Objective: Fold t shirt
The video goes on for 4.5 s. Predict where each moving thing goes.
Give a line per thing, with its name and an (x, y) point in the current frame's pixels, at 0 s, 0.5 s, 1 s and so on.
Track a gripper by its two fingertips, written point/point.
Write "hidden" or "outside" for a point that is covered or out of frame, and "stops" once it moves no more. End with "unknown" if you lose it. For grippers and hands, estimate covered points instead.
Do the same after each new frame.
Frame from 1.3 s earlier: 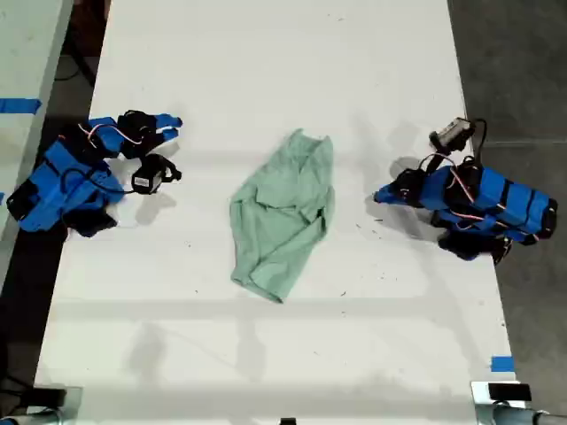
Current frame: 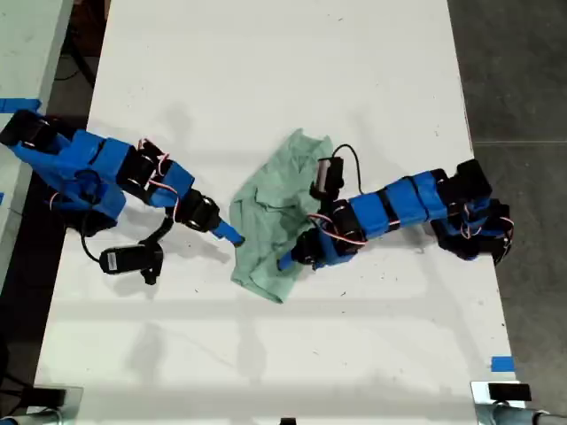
light green t-shirt: (283, 215) (283, 215) (284, 221) (283, 211) (281, 201) (277, 189) (274, 182) stops
robot's left gripper: (235, 238)/(243, 242) (249, 248)/(260, 256) (270, 275)/(271, 275) (262, 294)/(262, 294) (286, 255)/(286, 255) (264, 135)/(274, 134) (221, 68)/(234, 63) (200, 103)/(200, 103) (202, 145)/(202, 145) (193, 141)/(193, 141)
robot's right gripper: (308, 266)/(282, 263) (291, 281)/(255, 278) (296, 287)/(262, 284) (311, 304)/(310, 304) (300, 281)/(299, 281) (304, 174)/(294, 171) (354, 128)/(320, 107) (390, 191)/(390, 190) (380, 209)/(380, 209) (381, 204)/(381, 204)

